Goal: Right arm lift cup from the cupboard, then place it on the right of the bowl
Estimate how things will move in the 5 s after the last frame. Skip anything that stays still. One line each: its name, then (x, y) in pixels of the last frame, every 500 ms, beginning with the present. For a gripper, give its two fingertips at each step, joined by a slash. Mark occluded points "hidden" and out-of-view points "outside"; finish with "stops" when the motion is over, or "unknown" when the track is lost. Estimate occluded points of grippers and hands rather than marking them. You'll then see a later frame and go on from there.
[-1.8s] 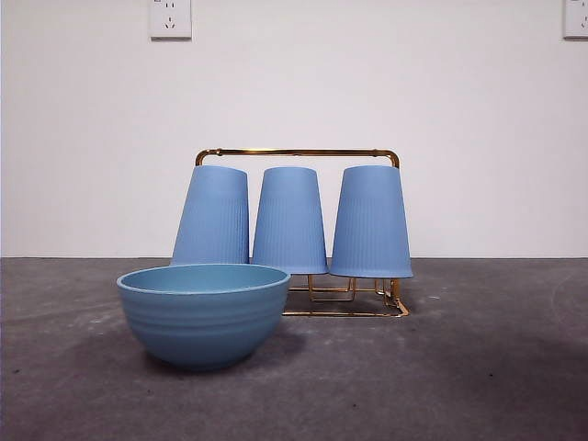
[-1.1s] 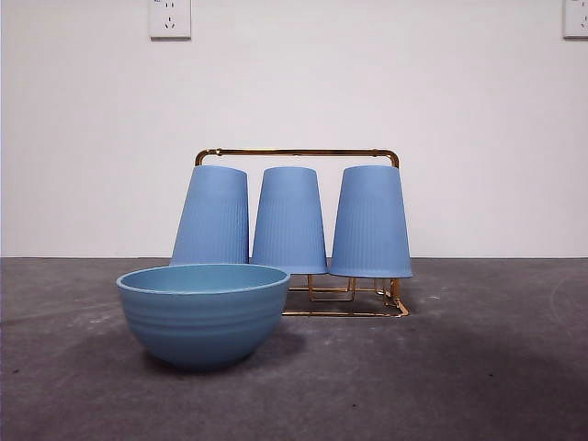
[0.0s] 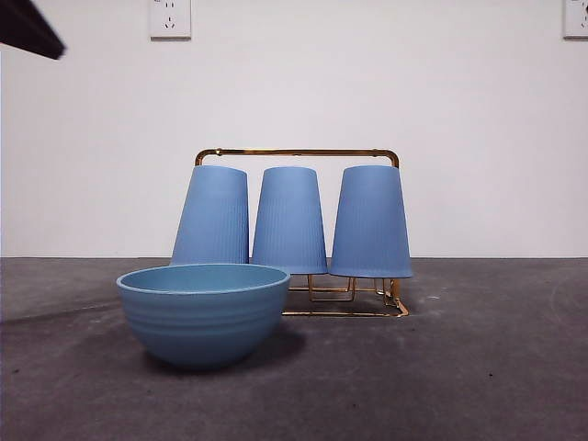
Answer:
blue ribbed cup: (371, 223) (371, 223) (371, 223) (371, 223) (371, 223) (370, 223) (372, 224) (373, 203) (370, 172) (374, 123) (397, 58)
left gripper: (107, 0)/(62, 54) (119, 18)/(72, 77) (130, 32)/(80, 96) (131, 31)/(81, 96) (132, 31)/(81, 96) (133, 30)/(82, 96) (134, 30)/(83, 96) (134, 29)/(84, 96) (133, 31)/(82, 97) (145, 80)/(90, 142) (204, 108)/(163, 188)
right gripper: outside outside (504, 0)/(547, 57) (386, 91)/(448, 131) (341, 153)/(409, 173) (344, 184)/(401, 186) (346, 189)/(401, 187) (349, 169)/(403, 167) (348, 137)/(402, 138) (355, 86)/(409, 91) (384, 10)/(440, 18)

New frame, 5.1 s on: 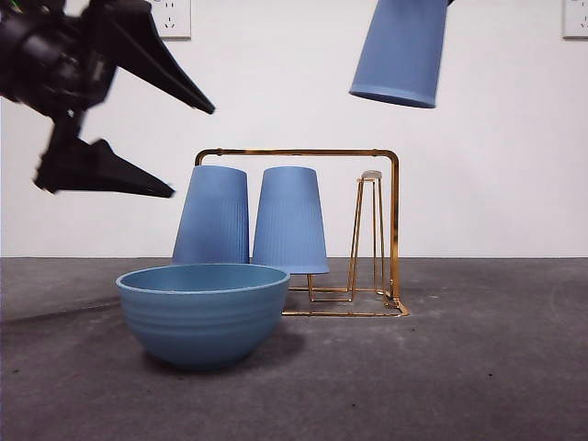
blue ribbed cup: (401, 50) (373, 71) (346, 102) (323, 118) (307, 126) (339, 122) (351, 184) (361, 247) (355, 280) stops
left gripper: (212, 111)/(173, 193) (237, 102)/(211, 197) (262, 76)/(249, 181) (281, 67)/(265, 153) (294, 81)/(274, 118) (331, 71)/(319, 86) (368, 143)/(357, 147) (403, 222)/(392, 220) (395, 249)/(386, 245) (425, 183)/(344, 185) (198, 44)/(113, 71)
right gripper: (388, 0)/(444, 8) (381, 2)/(437, 48) (369, 30)/(418, 99) (353, 49)/(394, 127) (339, 64)/(378, 146) (403, 66)/(455, 156) (503, 58)/(540, 144) (567, 52)/(586, 133) (568, 54)/(586, 135) (572, 57)/(586, 138) (576, 55)/(586, 136)

